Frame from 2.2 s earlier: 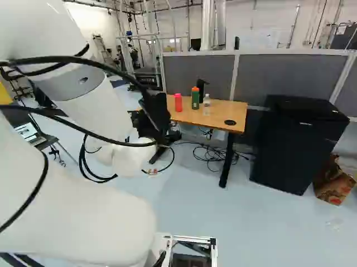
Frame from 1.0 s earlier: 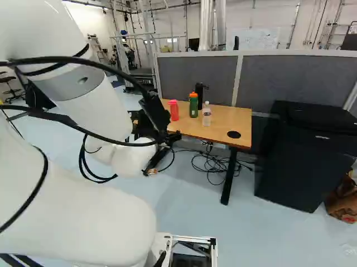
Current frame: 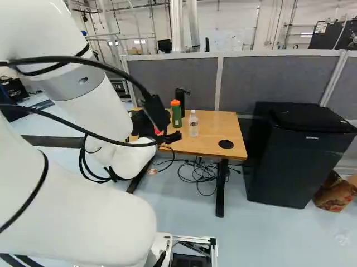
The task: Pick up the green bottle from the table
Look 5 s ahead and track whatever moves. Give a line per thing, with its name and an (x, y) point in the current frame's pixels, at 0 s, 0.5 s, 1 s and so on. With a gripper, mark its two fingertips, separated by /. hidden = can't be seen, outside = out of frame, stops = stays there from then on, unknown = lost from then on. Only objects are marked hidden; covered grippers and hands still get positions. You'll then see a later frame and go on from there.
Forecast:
black two-finger gripper: (148, 130)/(178, 132) (149, 130)/(179, 132) (149, 129)/(179, 131) (149, 129)/(179, 131) (152, 120)/(181, 122) (155, 112)/(183, 114) (159, 107)/(185, 109) (163, 104)/(188, 106) (166, 103)/(191, 105) (168, 104)/(192, 106) (168, 107)/(192, 108)

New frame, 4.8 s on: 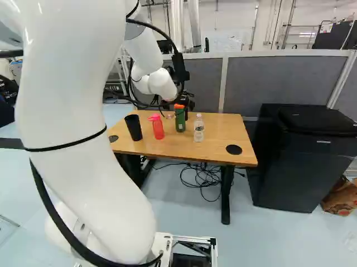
green bottle with orange cap: (180, 117) (180, 117) (180, 117) (180, 117) (180, 117) (179, 117) (179, 114) (177, 109) (174, 105) (171, 104) (170, 106)
black two-finger gripper: (168, 106)/(192, 107) (168, 108)/(192, 110) (169, 110)/(192, 112) (168, 113)/(191, 115) (167, 116)/(190, 117) (174, 115)/(185, 116) (173, 112)/(184, 113) (171, 107)/(183, 108) (168, 103)/(180, 104) (165, 102)/(178, 103) (163, 104)/(176, 105)

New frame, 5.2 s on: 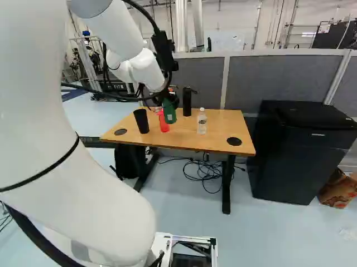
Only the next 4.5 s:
green bottle with orange cap: (169, 106) (169, 106) (169, 107) (168, 109) (168, 113) (167, 118) (166, 123) (164, 129) (162, 132) (161, 134)
black two-finger gripper: (162, 105)/(176, 106) (162, 105)/(176, 106) (162, 105)/(176, 106) (161, 107)/(176, 108) (160, 111)/(175, 112) (160, 115)/(174, 116) (158, 120)/(173, 121) (156, 126)/(171, 127) (155, 129)/(170, 131) (154, 131)/(169, 133)

